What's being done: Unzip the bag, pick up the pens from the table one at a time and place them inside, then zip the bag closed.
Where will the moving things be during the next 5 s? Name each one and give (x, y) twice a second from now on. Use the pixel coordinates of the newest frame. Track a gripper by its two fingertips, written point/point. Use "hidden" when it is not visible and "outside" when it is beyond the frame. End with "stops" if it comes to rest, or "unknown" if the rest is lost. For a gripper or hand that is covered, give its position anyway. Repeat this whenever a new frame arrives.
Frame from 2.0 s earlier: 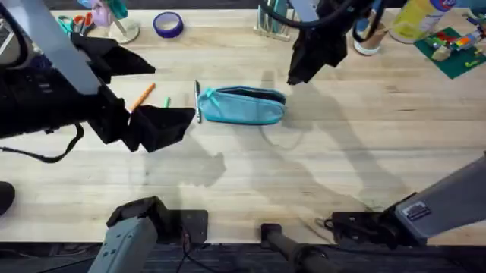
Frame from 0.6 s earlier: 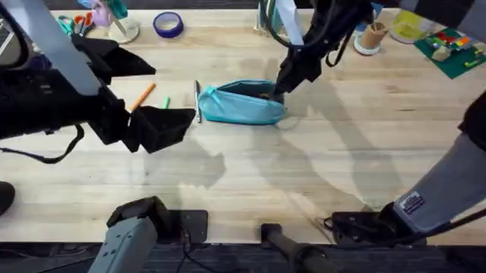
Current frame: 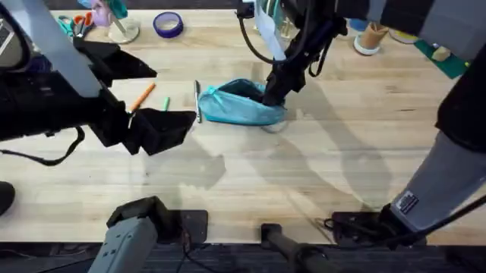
robot's left gripper: (157, 75)/(192, 109) (157, 75)/(192, 109) (156, 74)/(192, 108) (154, 74)/(190, 108) (148, 71)/(186, 102) (110, 74)/(159, 88) (82, 60)/(137, 72) (98, 69)/(145, 78) (106, 72)/(146, 86) (112, 94)/(143, 106) (128, 105)/(153, 116)
robot's right gripper: (263, 103)/(263, 103) (261, 114)/(264, 93) (261, 115)/(264, 94) (264, 101)/(270, 78) (283, 86)/(297, 58) (317, 76)/(346, 44) (341, 65)/(378, 32) (366, 57)/(413, 19) (365, 118)/(406, 85) stops

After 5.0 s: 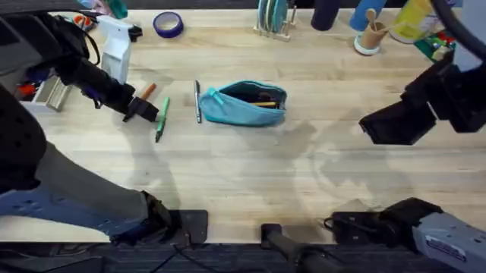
orange pen: (139, 102) (141, 103) (142, 90) (143, 76) (149, 63) (176, 54) (203, 44) (228, 39) (245, 49) (254, 58) (254, 70)
robot's left gripper: (128, 105)/(153, 116) (140, 105)/(142, 106) (142, 104)/(142, 104) (142, 87)/(142, 87) (140, 63)/(140, 63) (147, 33)/(147, 33) (180, 24)/(180, 24) (220, 46)/(220, 46) (232, 55)/(232, 55) (240, 59)/(240, 59) (245, 71)/(245, 71)

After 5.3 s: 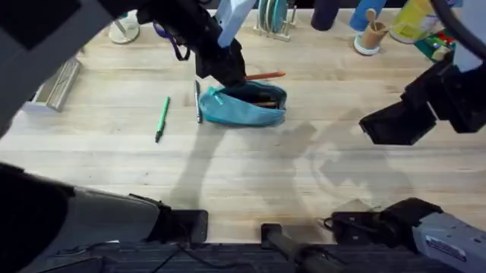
orange pen: (254, 77) (254, 80) (257, 83) (255, 91) (253, 92) (252, 94) (252, 99) stops
robot's left gripper: (246, 79)/(246, 79) (246, 82)/(246, 82) (249, 84)/(249, 84) (249, 92)/(249, 92) (247, 95)/(247, 95) (245, 86)/(248, 104) (244, 81)/(249, 108) (240, 71)/(247, 100) (206, 33)/(227, 72) (145, 23)/(188, 53) (116, 44)/(167, 57)

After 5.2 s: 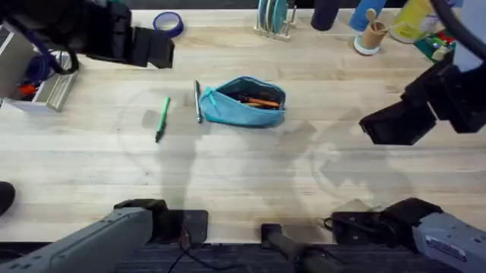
green pen: (163, 120) (163, 120) (163, 120) (160, 120) (158, 108) (161, 80) (164, 53) (204, 51) (239, 65) (249, 81) (250, 89)
robot's left gripper: (105, 54)/(158, 61) (119, 86)/(163, 89) (138, 101)/(173, 106) (147, 108)/(174, 113) (163, 108)/(163, 108) (154, 75)/(154, 75) (165, 37)/(165, 37) (218, 42)/(218, 43) (263, 61)/(263, 61) (264, 79)/(264, 79) (263, 90)/(263, 90)

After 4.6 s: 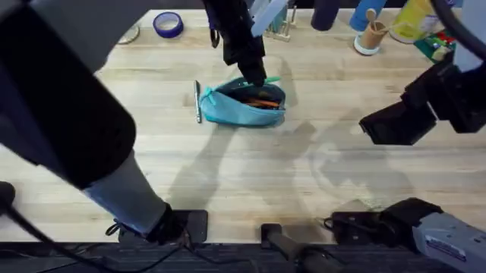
green pen: (249, 83) (250, 91) (251, 102) stops
silver and gray pen: (198, 102) (198, 102) (198, 102) (198, 102) (198, 102) (198, 102) (198, 102) (195, 102) (184, 92) (173, 63) (198, 40)
robot's left gripper: (263, 81)/(263, 81) (263, 90)/(263, 90) (261, 79)/(266, 104) (249, 37)/(267, 64) (170, 25)/(209, 40) (158, 60)/(196, 60) (170, 89)/(203, 84) (182, 99)/(198, 97) (190, 99)/(190, 99) (177, 62)/(177, 62) (190, 29)/(190, 29)

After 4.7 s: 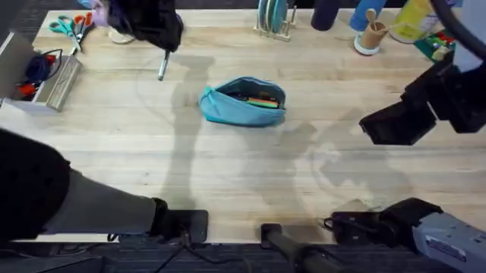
silver and gray pen: (168, 52) (219, 32) (258, 49) (258, 71) (256, 82) (252, 91) (251, 99) (251, 103) stops
robot's left gripper: (170, 46)/(170, 46) (223, 29)/(223, 29) (261, 50)/(261, 51) (263, 71)/(263, 72) (259, 84)/(259, 84) (255, 89)/(255, 90) (253, 78)/(256, 102) (250, 38)/(254, 77) outside/(226, 39) outside/(204, 31) (167, 40)/(184, 64)
robot's right gripper: (364, 119)/(406, 88) (364, 119)/(406, 88) (364, 119)/(406, 88) (364, 119)/(406, 88) (364, 119)/(406, 88) (364, 119)/(406, 88) (364, 119)/(406, 88) (364, 119)/(406, 88) (381, 127)/(425, 93) (370, 117)/(413, 84) (345, 120)/(382, 95)

